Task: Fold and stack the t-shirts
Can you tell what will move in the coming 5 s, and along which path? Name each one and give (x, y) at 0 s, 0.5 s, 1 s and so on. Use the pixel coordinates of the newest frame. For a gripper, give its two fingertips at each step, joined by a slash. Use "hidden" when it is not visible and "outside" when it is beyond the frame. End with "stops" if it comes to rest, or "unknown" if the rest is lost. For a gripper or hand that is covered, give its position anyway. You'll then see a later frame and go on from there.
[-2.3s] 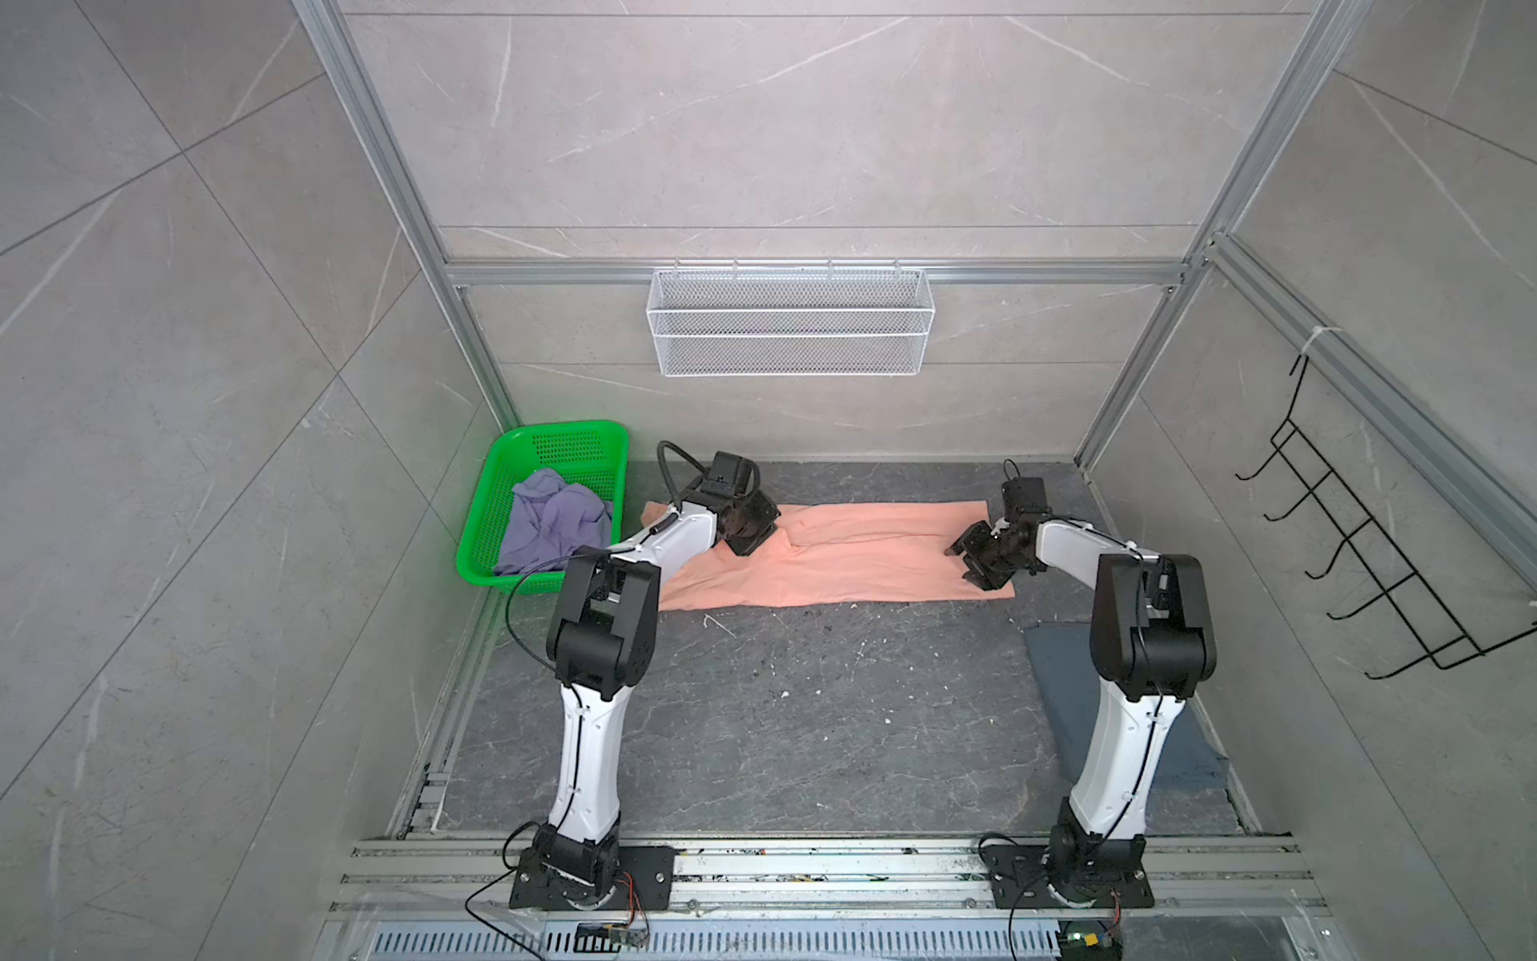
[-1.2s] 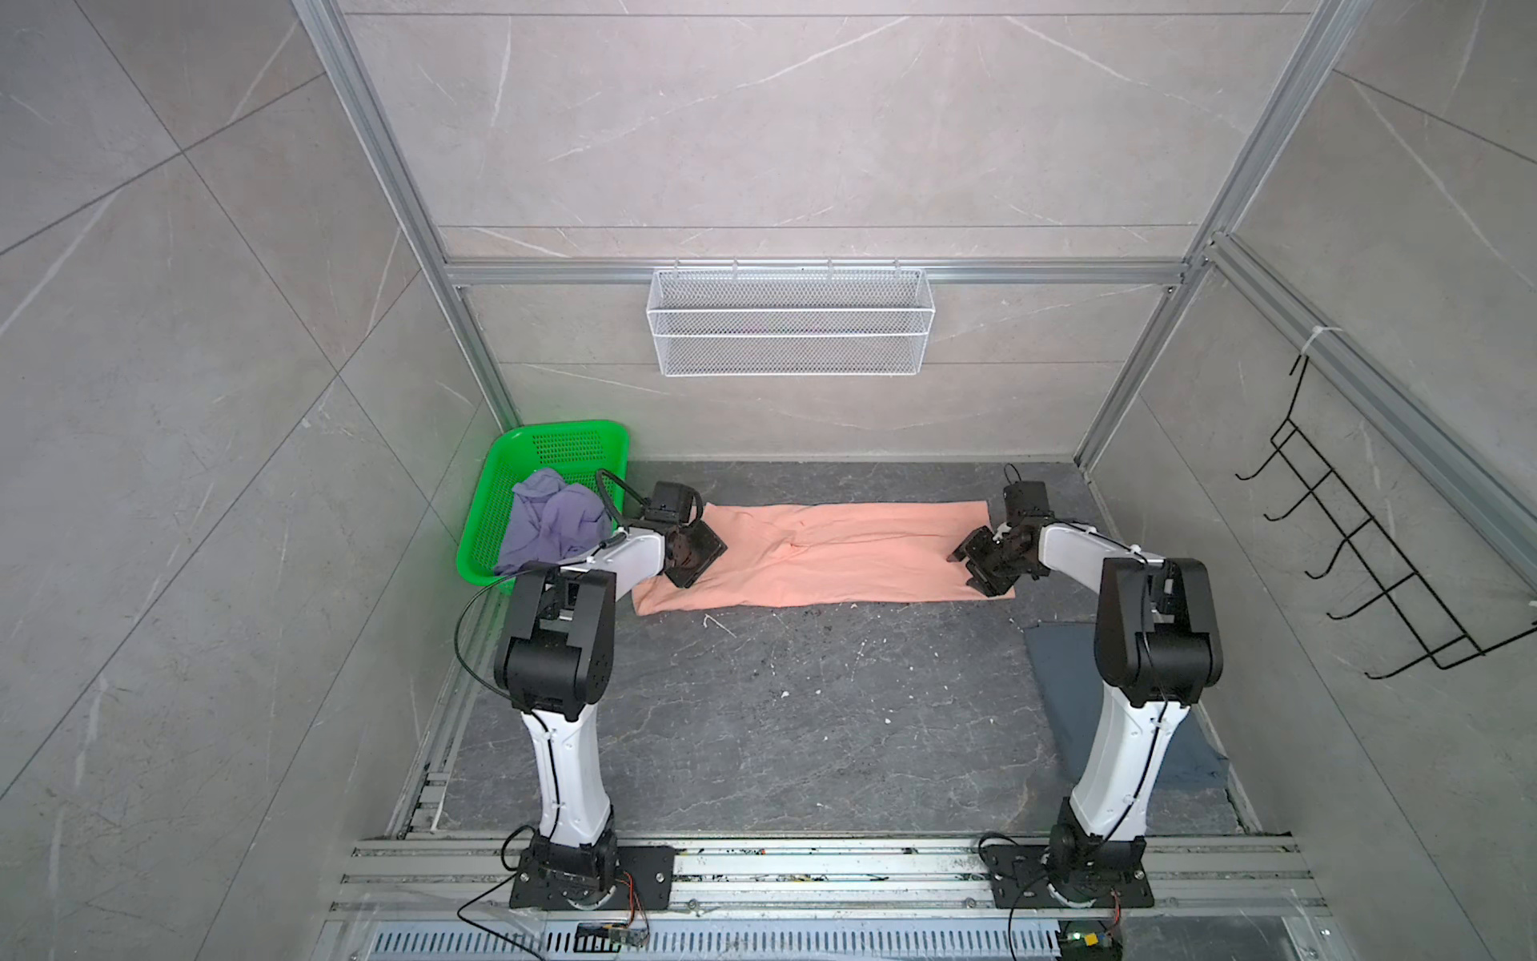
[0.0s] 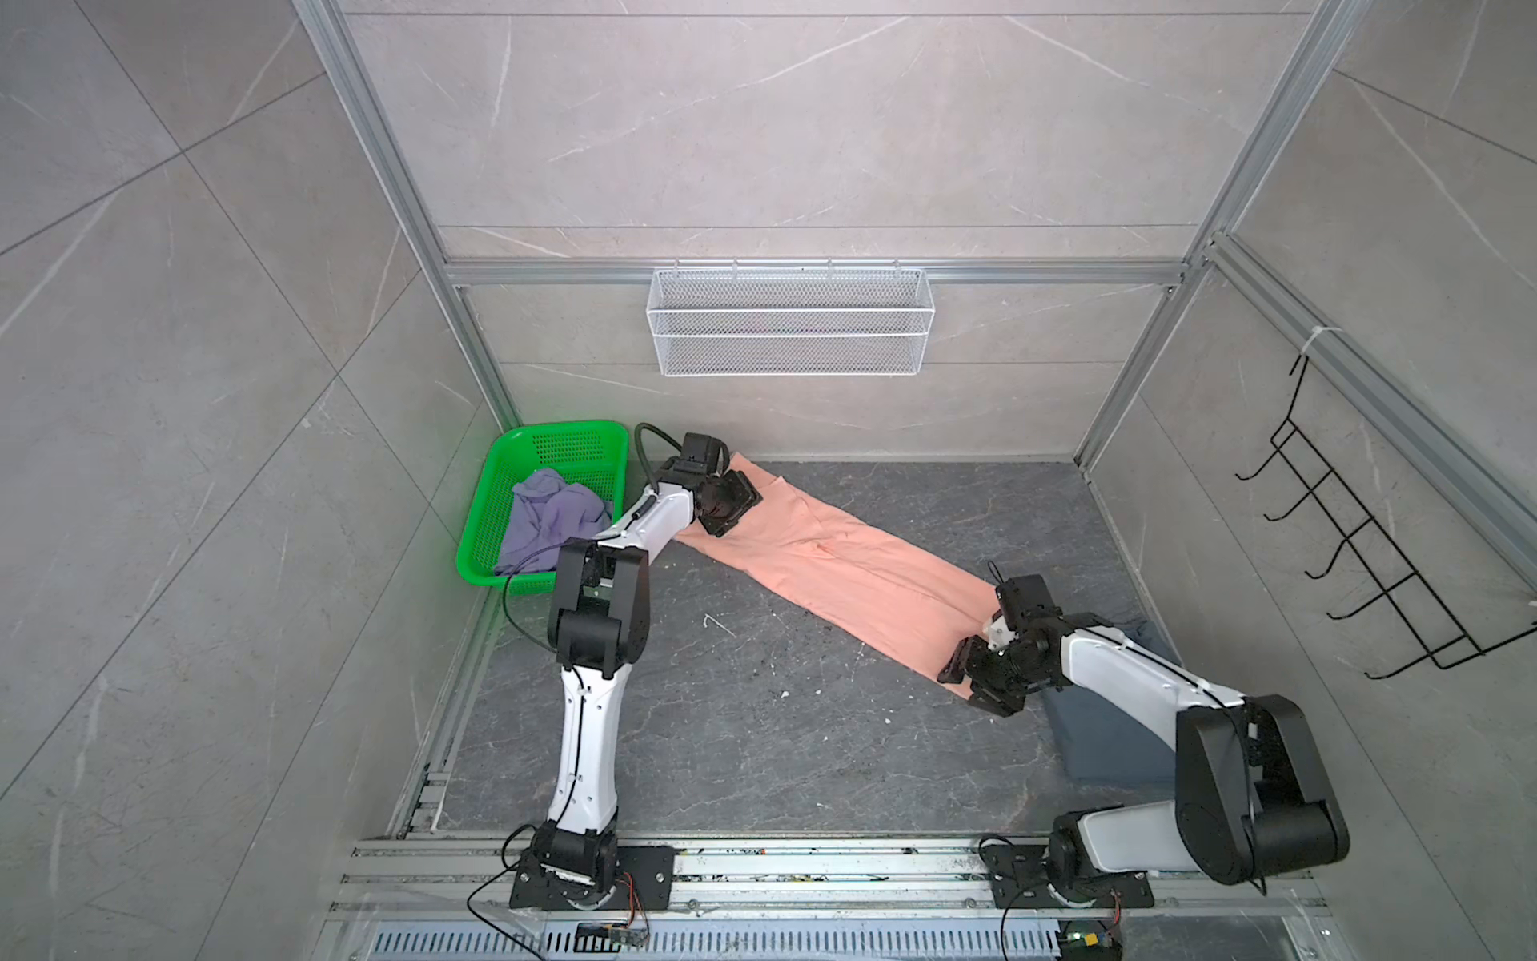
salmon pink t-shirt: (845, 574) (867, 589) (859, 598) (851, 607) (843, 629) (841, 631) (834, 634) stops
robot's left gripper: (739, 514)/(762, 493) (762, 534)/(805, 510) (743, 553)/(784, 526) (742, 526)/(778, 498) (766, 516)/(800, 493) (776, 510)/(808, 487) (783, 507)/(813, 482) (783, 505)/(811, 480) (765, 500)/(796, 475) (733, 639)/(776, 618) (716, 764)/(751, 743)
robot's right gripper: (939, 679)/(968, 700) (941, 603)/(987, 629) (917, 596)/(959, 627) (866, 631)/(909, 654) (816, 705)/(867, 718) (800, 717)/(854, 721) (777, 731)/(830, 727) (770, 736)/(825, 732) (812, 659)/(874, 667) (879, 681)/(938, 698) (873, 746)/(916, 761)

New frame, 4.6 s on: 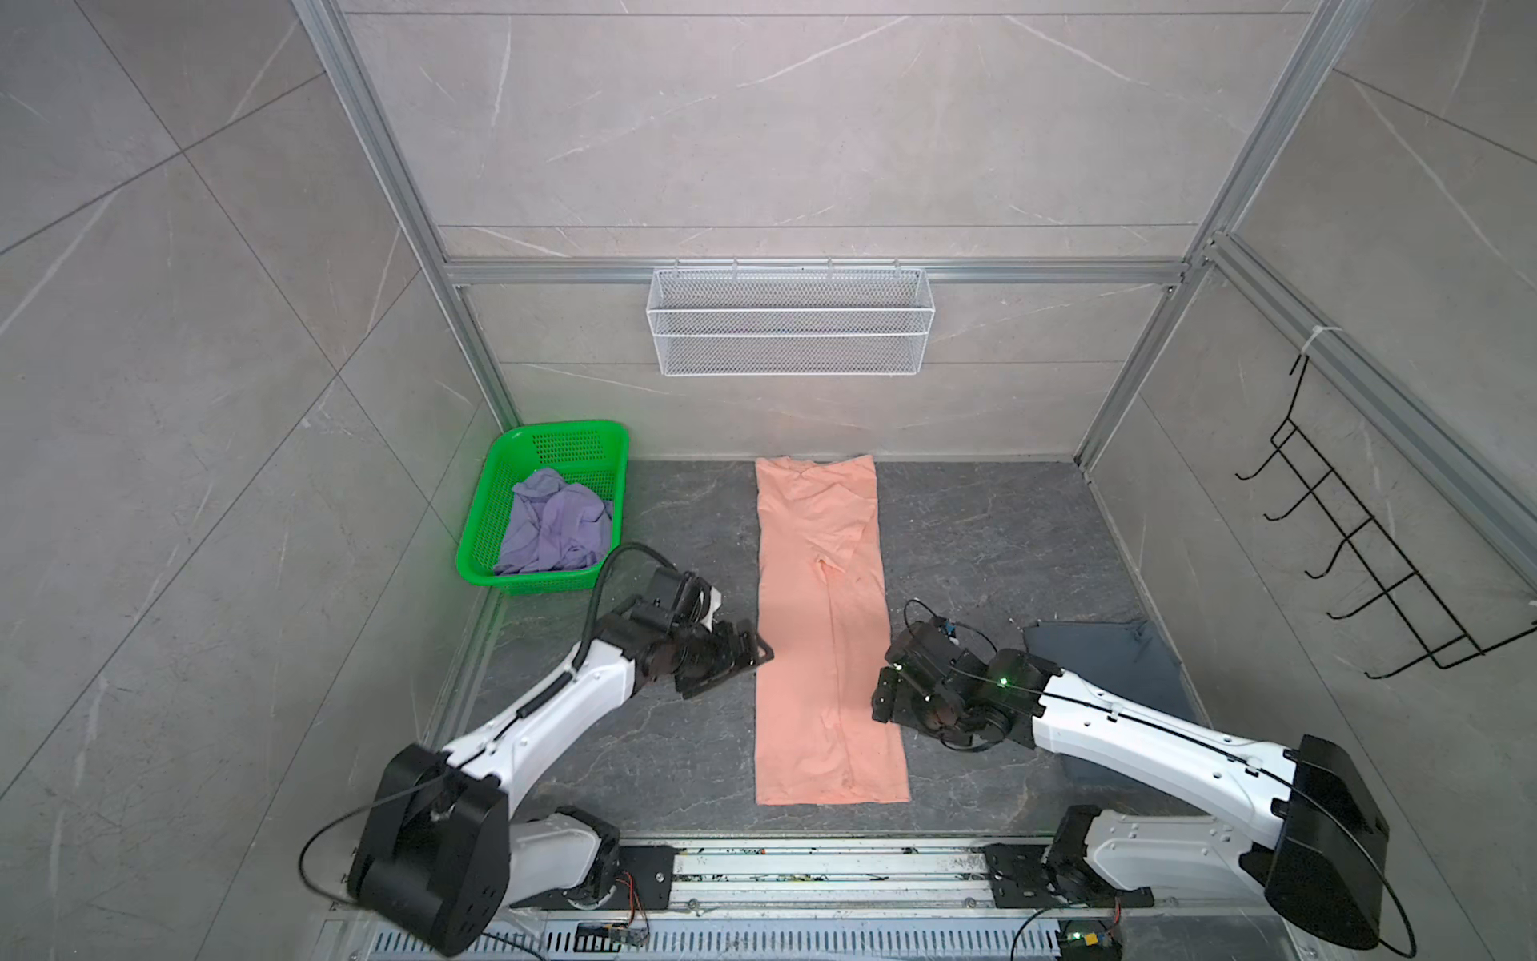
salmon pink t-shirt: (826, 637) (826, 637) (826, 637) (826, 637) (824, 637) (821, 635) (820, 605) (819, 574) (816, 567) stops
robot's left gripper: (727, 673)/(770, 653) (718, 773)/(750, 753) (738, 799)/(772, 782) (759, 795)/(780, 783) (770, 788)/(770, 788) (771, 787)/(771, 787) (776, 661)/(776, 661) (776, 578)/(776, 578) (767, 564)/(767, 564) (762, 557)/(762, 557) (742, 541)/(758, 524)
robot's right gripper: (874, 701)/(928, 718) (878, 756)/(919, 770) (882, 775)/(916, 791) (885, 783)/(905, 793) (898, 789)/(903, 791) (891, 780)/(892, 780) (853, 681)/(854, 681) (848, 594)/(849, 594) (858, 576)/(858, 576) (867, 568)/(868, 568) (866, 546)/(887, 563)

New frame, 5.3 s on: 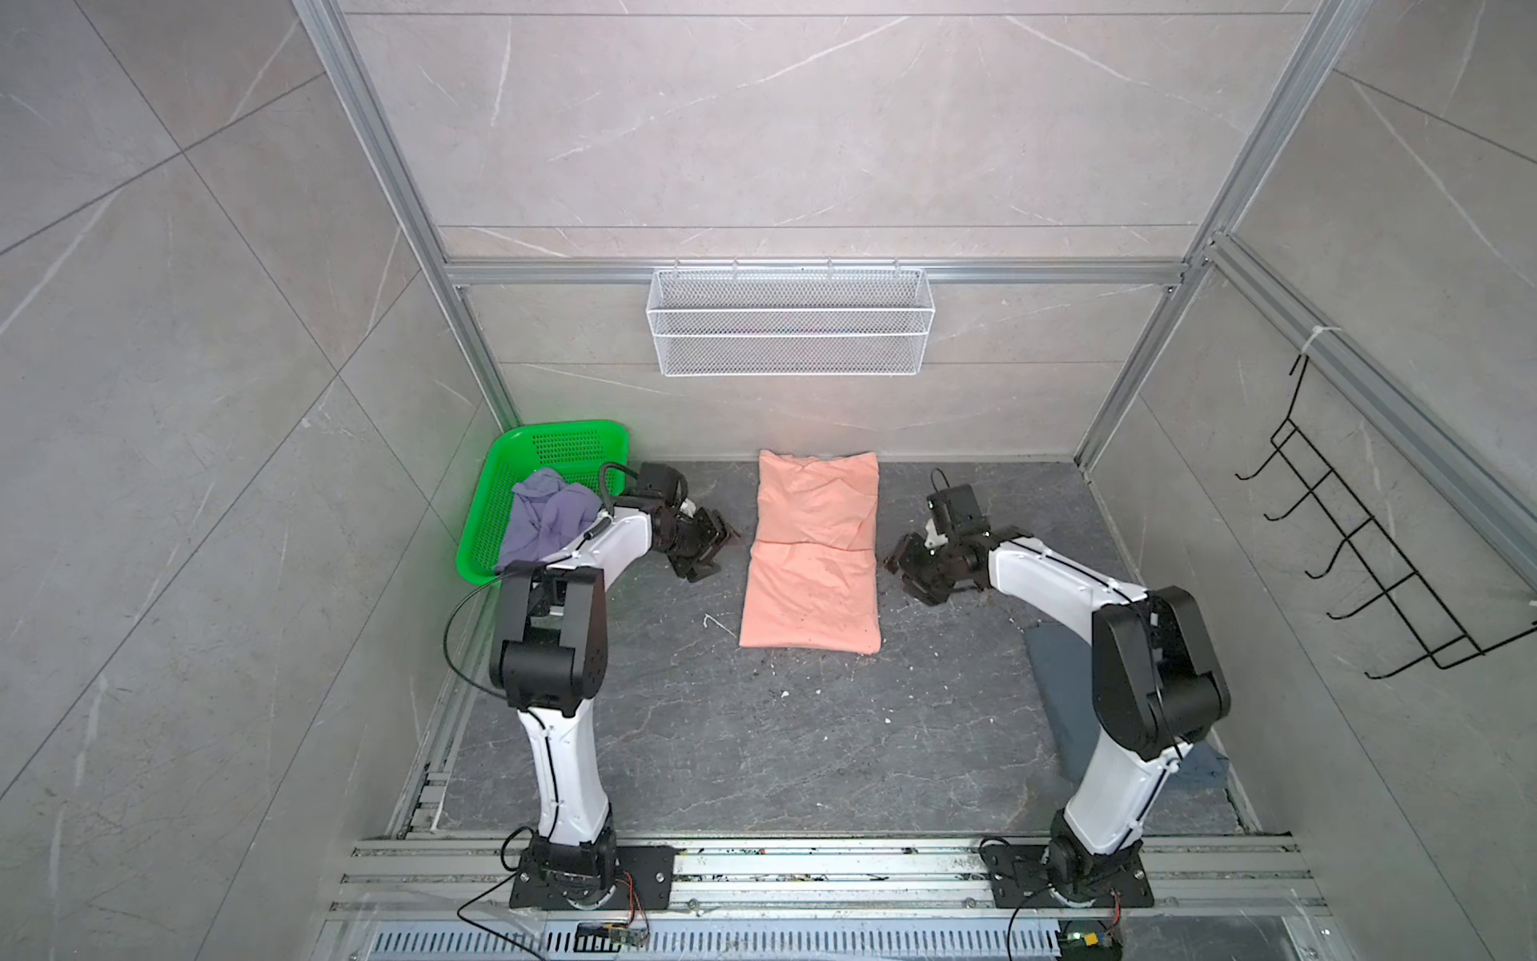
salmon pink t-shirt: (814, 553) (814, 553) (814, 553) (812, 564) (813, 601) (819, 628) (814, 598) (807, 579) (810, 563) (823, 557) (827, 558)
robot's left gripper: (722, 565)/(746, 541) (727, 659)/(757, 632) (746, 651)/(763, 631) (754, 631)/(755, 630) (759, 702)/(759, 702) (764, 722)/(764, 722) (752, 603)/(752, 602) (772, 522)/(772, 521) (788, 494)/(788, 493) (774, 495)/(789, 477) (749, 531)/(770, 514)
robot's right gripper: (879, 567)/(902, 587) (868, 642)/(892, 667) (857, 636)/(872, 656) (868, 648)/(869, 650) (891, 703)/(892, 704) (909, 717)/(911, 718) (871, 609)/(872, 610) (862, 548)/(863, 549) (867, 541)/(868, 542) (884, 523)/(899, 544) (863, 530)/(881, 546)

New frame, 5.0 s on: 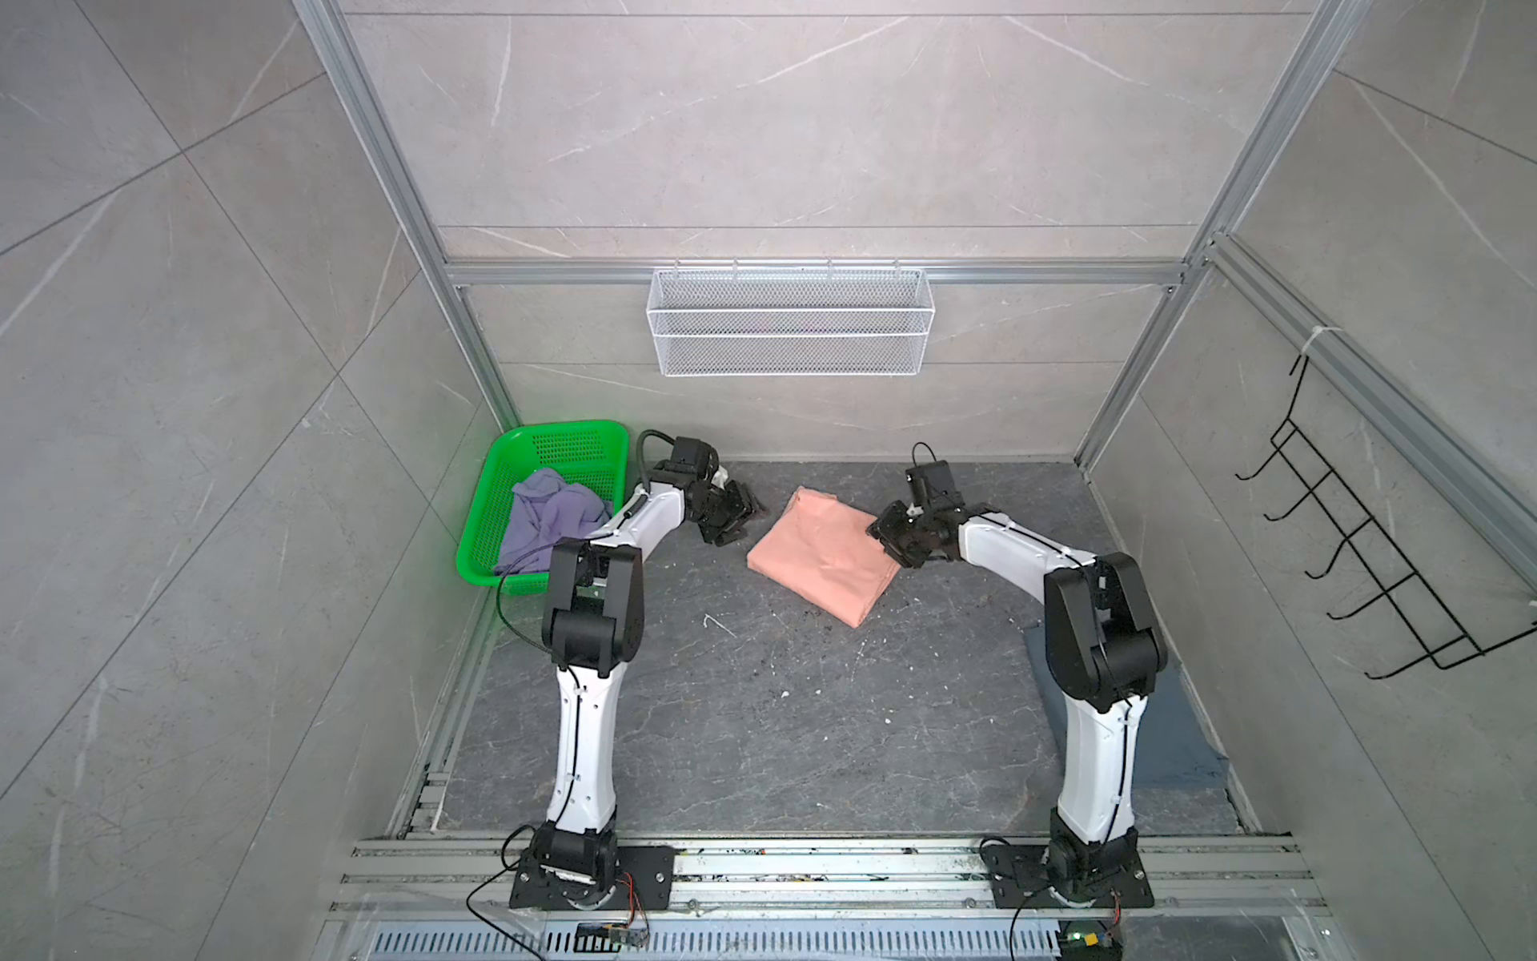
salmon pink t-shirt: (826, 557) (835, 569) (843, 581) (843, 581) (843, 581) (843, 578) (846, 576) (851, 585) (845, 593) (841, 605) (905, 648)
robot's left gripper: (749, 528)/(770, 511) (764, 578)/(779, 569) (774, 634)/(802, 622) (796, 654)/(823, 637) (794, 644)/(819, 623) (807, 624)/(810, 622) (821, 614)/(822, 612) (839, 626)/(839, 624) (835, 639)/(836, 637) (790, 671)/(798, 635) (719, 648)/(727, 611)
robot's right gripper: (867, 529)/(884, 546) (856, 555)/(877, 567) (895, 557)/(925, 573) (881, 619)/(916, 657) (862, 618)/(888, 660) (850, 608)/(873, 650) (846, 601)/(862, 642) (855, 610)/(861, 637) (856, 615)/(858, 631) (865, 614)/(868, 618) (956, 649)/(962, 649)

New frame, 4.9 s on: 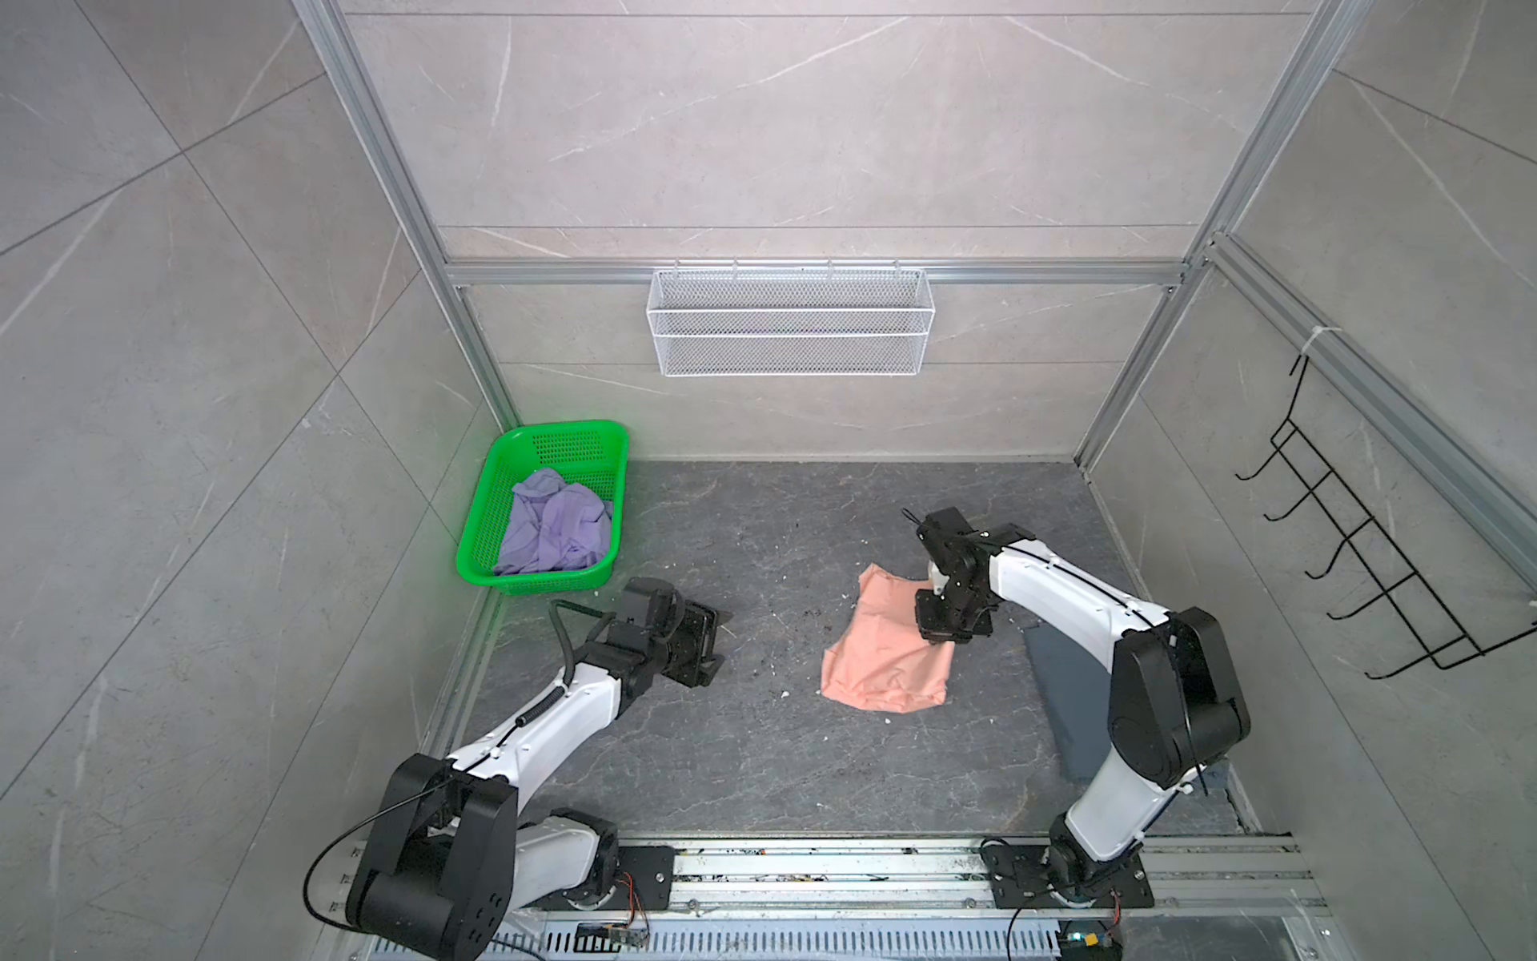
salmon pink t-shirt: (889, 644) (973, 665) (1011, 684) (1039, 716) (1054, 698) (1071, 686) (1081, 681) (1084, 673) (1090, 676) (1098, 685) (1107, 690)
robot's left gripper: (724, 652)/(730, 614) (738, 626)/(746, 590) (744, 573)/(750, 539) (745, 565)/(751, 532) stops
robot's right gripper: (934, 640)/(939, 640) (1018, 654)/(1024, 652) (1052, 663)/(1058, 661) (1074, 690)/(1080, 687) (1089, 672)/(1095, 669) (1102, 651)/(1108, 648) (1110, 658)/(1116, 656) (1109, 644)/(1115, 642) (1101, 652)/(1107, 650) (1121, 664)/(1128, 661) (1141, 669)/(1147, 666)

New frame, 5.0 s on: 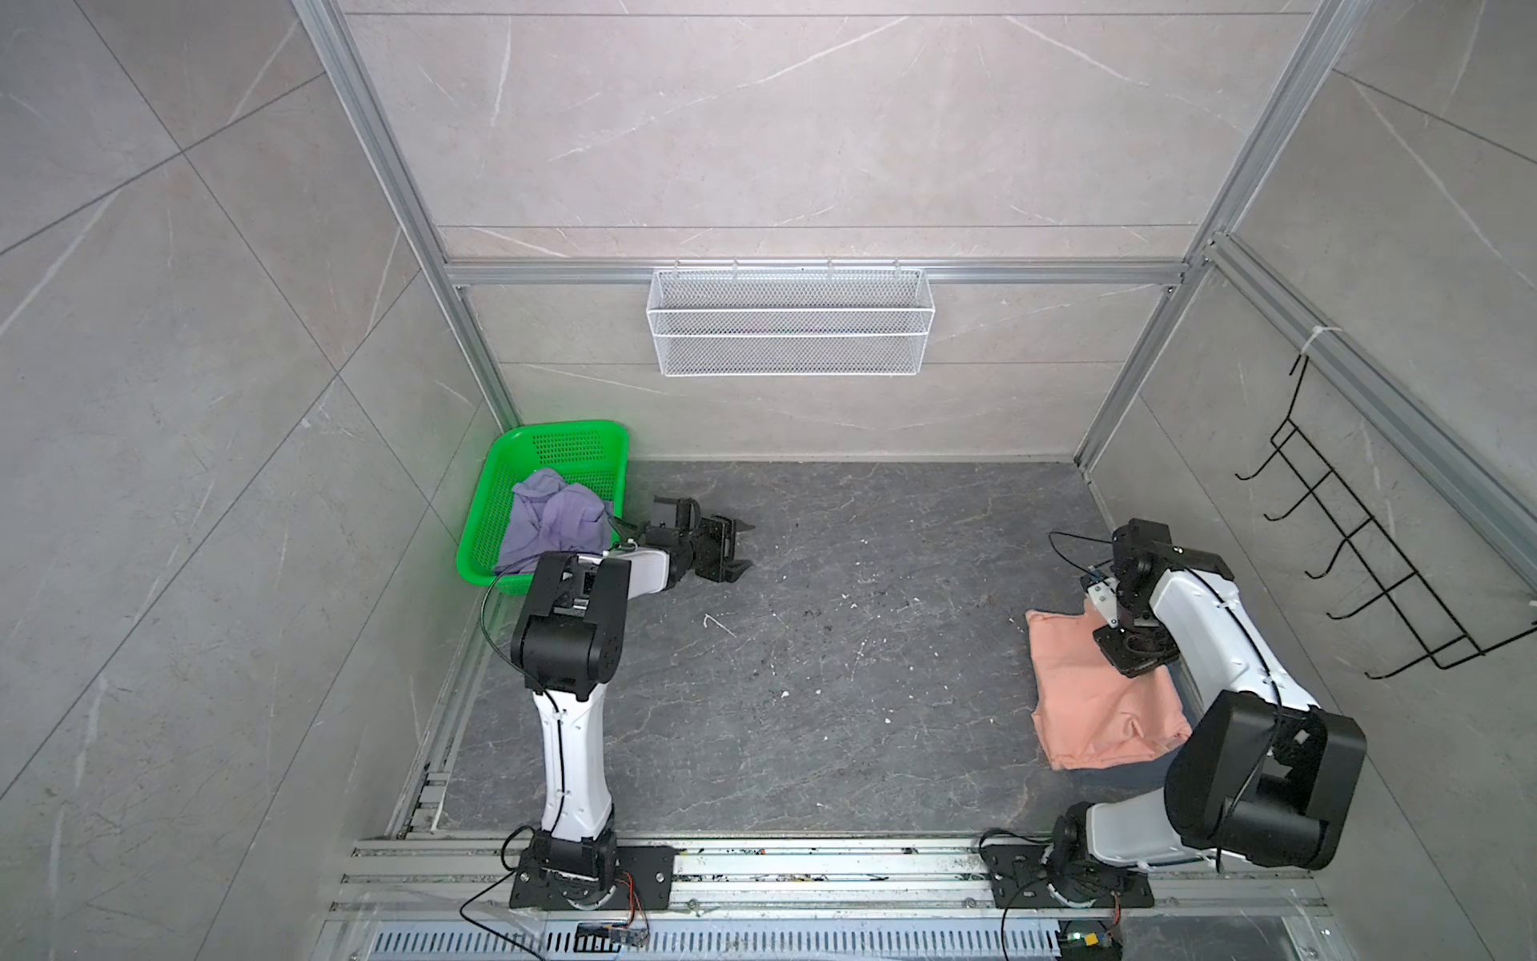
robot's left gripper: (751, 557)/(752, 524) (752, 558)/(753, 525) (751, 554)/(754, 522) (724, 535)/(750, 495) (581, 587)/(642, 564) (545, 654)/(604, 630) (557, 618)/(614, 602) stops
robot's right gripper: (1141, 669)/(1147, 666) (1161, 663)/(1197, 647) (1079, 611)/(1149, 624) (1033, 565)/(1091, 591) (1016, 602)/(1076, 626) (1023, 605)/(1086, 625) (1008, 585)/(1071, 595) (984, 597)/(1042, 602) (971, 589)/(1027, 592) stops

